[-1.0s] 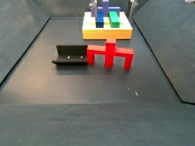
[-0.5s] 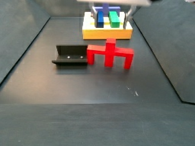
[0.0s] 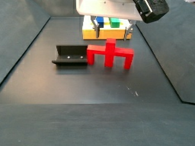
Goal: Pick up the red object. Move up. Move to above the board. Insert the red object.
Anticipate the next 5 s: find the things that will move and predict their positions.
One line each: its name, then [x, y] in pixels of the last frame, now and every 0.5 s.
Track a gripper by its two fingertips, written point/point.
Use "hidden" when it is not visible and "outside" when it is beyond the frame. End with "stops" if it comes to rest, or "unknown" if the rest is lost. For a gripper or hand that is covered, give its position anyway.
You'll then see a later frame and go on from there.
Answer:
red three-legged block: [110, 54] [110, 54] [110, 52] [112, 53] [113, 51] [113, 40] [118, 15] hidden hidden hidden hidden
gripper: [98, 36]/[123, 40] [96, 42]/[121, 45] [104, 42]/[114, 43] [107, 43]/[117, 44] [108, 43]/[119, 44] [108, 29]/[120, 30] outside outside outside outside outside

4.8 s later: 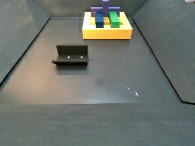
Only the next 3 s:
red three-legged block: hidden [109, 1] [110, 5] [109, 7] [108, 8] [108, 12] [108, 12]
gripper: outside outside outside outside outside [104, 3]/[112, 3] [104, 4]/[112, 4]

